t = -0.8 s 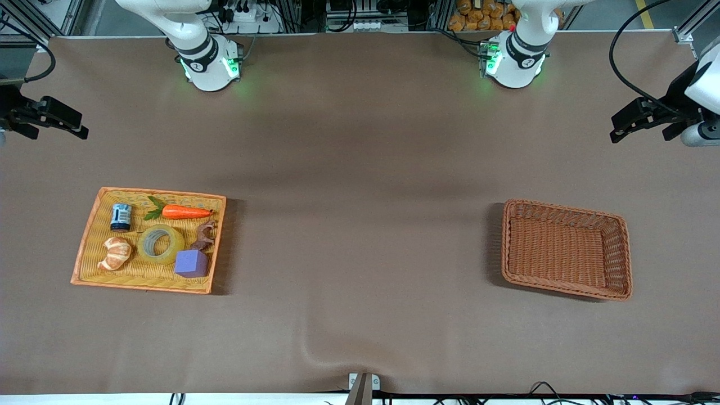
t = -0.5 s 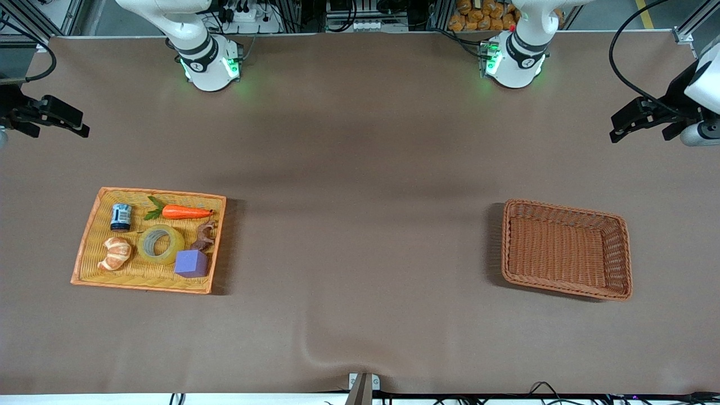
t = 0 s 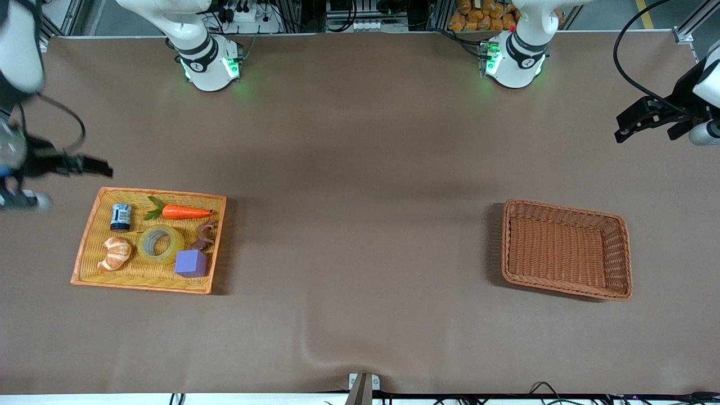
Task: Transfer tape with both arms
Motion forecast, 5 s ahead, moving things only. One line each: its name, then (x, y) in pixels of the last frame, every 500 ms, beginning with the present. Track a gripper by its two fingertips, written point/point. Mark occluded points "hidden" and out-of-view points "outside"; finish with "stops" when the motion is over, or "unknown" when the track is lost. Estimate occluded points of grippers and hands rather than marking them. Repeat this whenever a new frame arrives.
yellow tape roll: (161, 244) (161, 244) (159, 243) (156, 242) (140, 240) (220, 235) (326, 224) (356, 221) (372, 221) (386, 220) (397, 230)
robot's left gripper: (619, 140)/(667, 136) (616, 136)/(665, 133) (619, 134)/(668, 131) (617, 136)/(665, 133) (607, 140)/(654, 138) (597, 141)/(644, 139) (550, 166)/(591, 159) (461, 200)/(495, 187) (418, 217)/(447, 203) (394, 218)/(421, 203) (392, 216)/(414, 204)
robot's right gripper: (71, 173)/(110, 175) (120, 226)/(150, 229) (129, 237)/(158, 239) (143, 235)/(154, 236) (113, 239)/(120, 240) (186, 233)/(193, 233) (311, 214)/(318, 217) (366, 203)/(379, 210) (286, 221)/(311, 237) (190, 234)/(218, 241) (106, 216)/(143, 215)

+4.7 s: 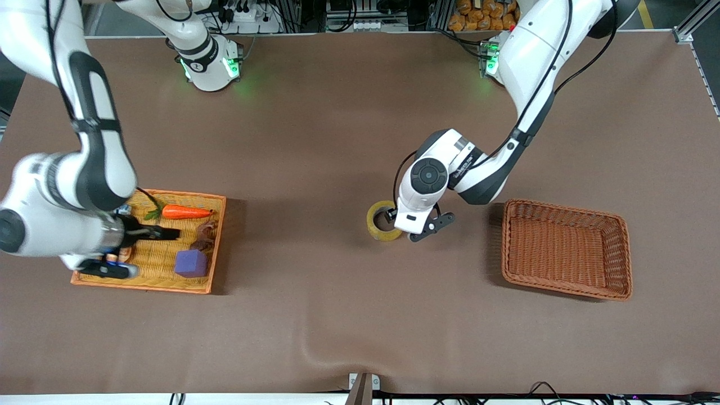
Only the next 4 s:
yellow tape roll: (386, 220) (405, 236) (423, 251) (516, 271) (541, 248) (541, 239) stops
robot's left gripper: (396, 217)/(419, 204) (395, 217)/(409, 209) (426, 239)/(431, 236) (526, 266)/(532, 262) (553, 241)/(559, 237) (553, 235)/(565, 226) (603, 245)/(636, 224) (633, 193)/(675, 177) (640, 149)/(686, 137)
robot's right gripper: (149, 229)/(179, 233) (84, 204)/(124, 200) (51, 176)/(97, 172) (34, 162)/(81, 159) (32, 154)/(78, 152) (34, 154)/(80, 152) (36, 150)/(82, 150) (32, 143)/(78, 144) (32, 143)/(78, 144)

